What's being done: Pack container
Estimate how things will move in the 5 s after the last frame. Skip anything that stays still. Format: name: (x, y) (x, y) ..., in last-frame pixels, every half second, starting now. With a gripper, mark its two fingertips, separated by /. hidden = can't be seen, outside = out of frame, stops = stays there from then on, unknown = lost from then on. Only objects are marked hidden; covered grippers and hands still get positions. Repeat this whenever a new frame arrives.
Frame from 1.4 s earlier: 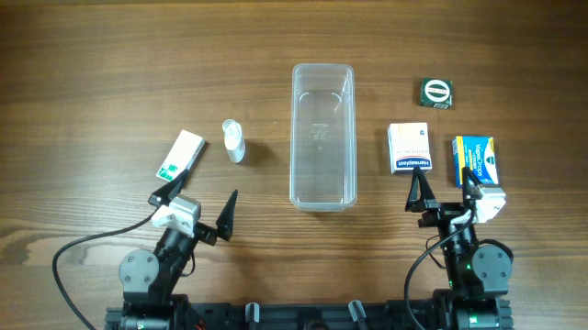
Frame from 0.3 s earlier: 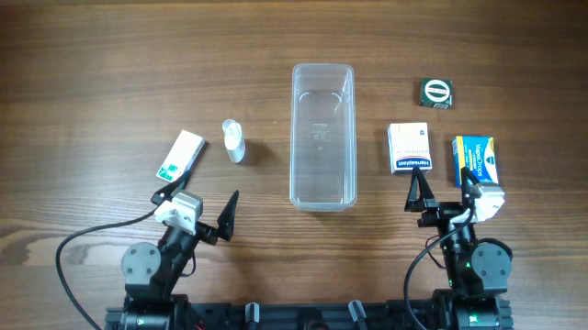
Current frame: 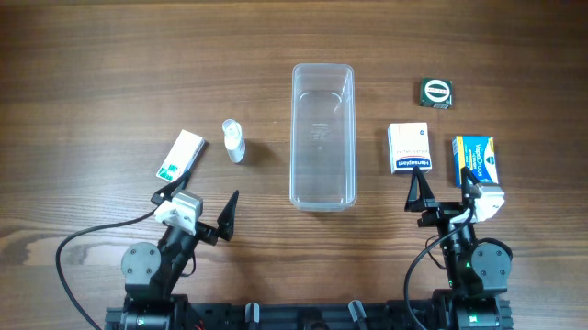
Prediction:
white Hansaplast box: (410, 148) (410, 148) (410, 148) (410, 148) (410, 148) (410, 148) (410, 148) (408, 148) (408, 148) (409, 149) (392, 143)
robot's right gripper: (417, 168)/(462, 168) (417, 168)/(462, 168) (414, 167)/(424, 173) (405, 168)/(435, 162) (395, 124)/(436, 133) (398, 135)/(440, 137) (394, 149)/(435, 150) (384, 154)/(424, 153) (390, 154)/(426, 152) (393, 153)/(423, 152) (390, 131)/(420, 133)

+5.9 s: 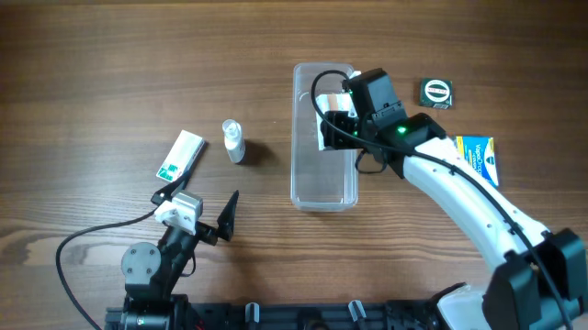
white Hansaplast box: (337, 122) (318, 124) (325, 116) (321, 116) (321, 128) (322, 131) (322, 131) (321, 131) (321, 130) (322, 123) (322, 114)
robot's right gripper: (324, 126)/(353, 126) (304, 125)/(333, 124) (312, 117)/(342, 119) (305, 118)/(334, 121) (305, 111)/(337, 115) (309, 106)/(340, 107) (320, 134)/(320, 134) (324, 152)/(324, 152) (323, 163)/(323, 163) (316, 153)/(316, 153) (322, 142)/(322, 142)

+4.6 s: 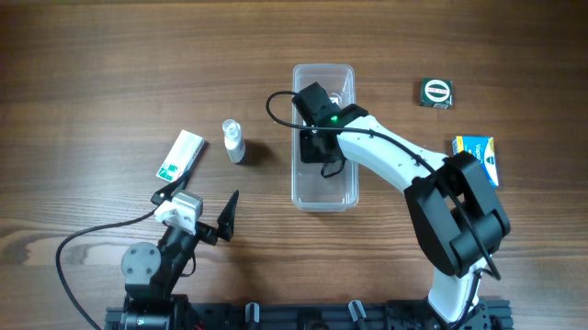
robot's right gripper: (318, 151)/(318, 151) (320, 139)/(321, 139) (320, 136)/(321, 136) (322, 135)/(322, 135) (327, 121)/(330, 121) (418, 115)/(474, 126) (465, 118)/(520, 125) (473, 140)/(523, 135) (474, 147)/(521, 148) (466, 154)/(511, 157) (459, 158)/(502, 163)

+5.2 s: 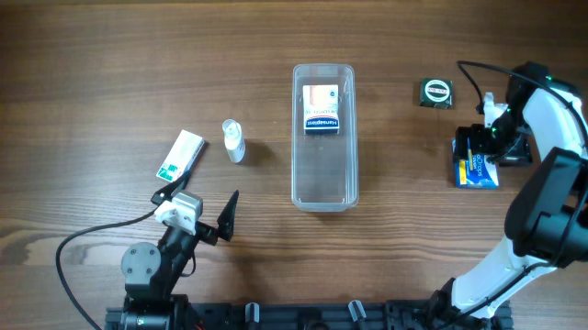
blue and yellow VapoDrops box: (475, 162) (475, 162) (475, 162) (474, 162) (472, 162) (469, 162) (462, 155) (410, 125) (335, 87) (328, 83) (324, 91)
robot's right gripper: (456, 160)/(500, 164) (458, 161)/(501, 166) (451, 154)/(493, 162) (452, 153)/(494, 163) (449, 158)/(491, 168) (452, 155)/(480, 163) (446, 154)/(472, 166) (402, 97)/(429, 108) (311, 79)/(343, 80) (309, 75)/(341, 79) (307, 88)/(338, 92)

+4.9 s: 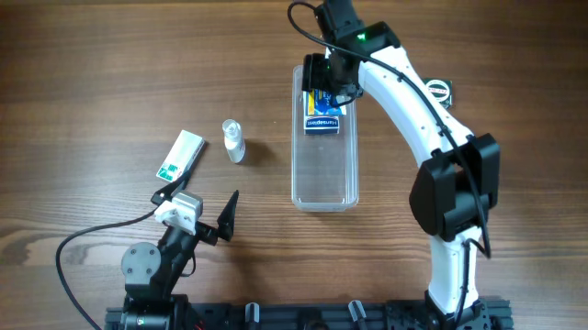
blue and yellow VapoDrops box: (325, 89) (321, 99) stops
robot's right gripper: (307, 83)/(339, 87) (303, 91)/(335, 94) (304, 94)/(339, 98) (309, 95)/(337, 97) (309, 94)/(314, 94) (320, 101)/(325, 101) (328, 97)/(334, 97) (323, 73)/(353, 73) (427, 55)/(477, 58) (418, 80)/(461, 82) (412, 88)/(452, 91)

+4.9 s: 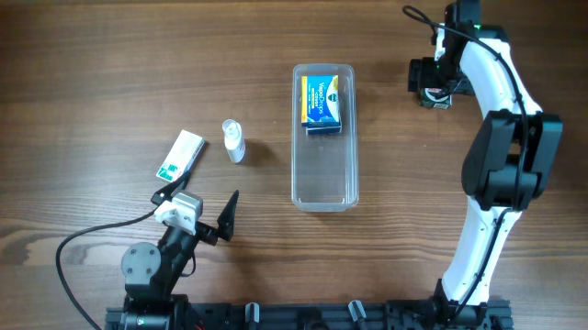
small dark green box with round logo: (436, 93) (435, 93) (433, 93) (427, 93) (418, 85) hidden hidden hidden (323, 93) stops
robot's right gripper: (413, 87)/(453, 90) (407, 94)/(446, 97) (408, 92)/(445, 96) (414, 92)/(438, 95) (401, 84)/(425, 87) (306, 91)/(334, 87) (305, 94)/(332, 93) (307, 99)/(335, 98) (311, 96)/(342, 95) (306, 99)/(338, 97) (314, 79)/(361, 75)

